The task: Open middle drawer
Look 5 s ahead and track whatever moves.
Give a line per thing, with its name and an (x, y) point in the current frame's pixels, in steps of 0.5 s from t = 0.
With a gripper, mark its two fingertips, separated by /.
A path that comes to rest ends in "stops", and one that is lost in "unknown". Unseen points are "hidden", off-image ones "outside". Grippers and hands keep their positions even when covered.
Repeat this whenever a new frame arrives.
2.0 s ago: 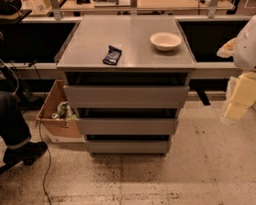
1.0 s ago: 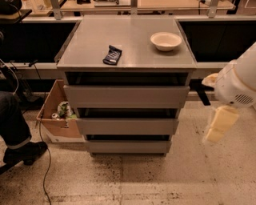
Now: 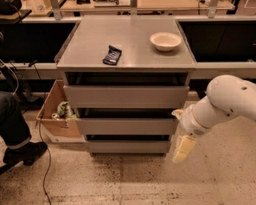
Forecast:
gripper: (172, 113)/(175, 161) (173, 114)/(174, 161) (166, 116)/(165, 159) (157, 119)/(153, 157) (153, 120)/(146, 155) (152, 120)/(142, 153) (152, 119)/(141, 150) (153, 117)/(140, 148) (152, 113)/(138, 142) (151, 113)/(137, 141) (150, 115)/(138, 137)

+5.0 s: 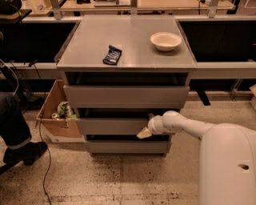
grey drawer: (127, 123) (127, 124) (127, 126) (127, 127) (127, 129) (127, 131) (127, 133) (127, 135) (127, 136) stops
gripper: (150, 115)/(138, 137) (146, 118)/(140, 132) (146, 120)/(139, 139) (149, 122)/(139, 150) (152, 126)/(140, 158) (149, 131)/(142, 151) (146, 137)/(144, 143) (146, 140)/(144, 146) (146, 143)/(144, 149) (146, 144)/(145, 151) (151, 141)/(147, 160)

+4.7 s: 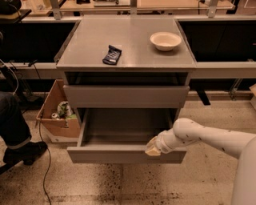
gripper: (147, 145)/(146, 152) (152, 138)/(148, 164) (154, 135)/(149, 157) (152, 133)/(150, 142) (150, 133)/(148, 137) (146, 134)/(145, 137) (144, 136)/(143, 138) (142, 139)/(141, 142) (141, 143)/(140, 145) (141, 145)/(140, 148) (142, 150)/(141, 153)

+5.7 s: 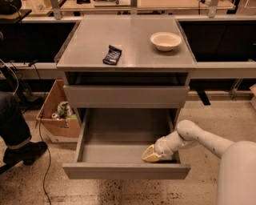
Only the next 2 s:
grey drawer: (127, 146) (127, 150) (126, 151) stops
gripper: (143, 156)/(143, 159) (144, 163)/(145, 167) (148, 164)/(149, 167) (157, 158)/(157, 161) (173, 145)/(174, 148)

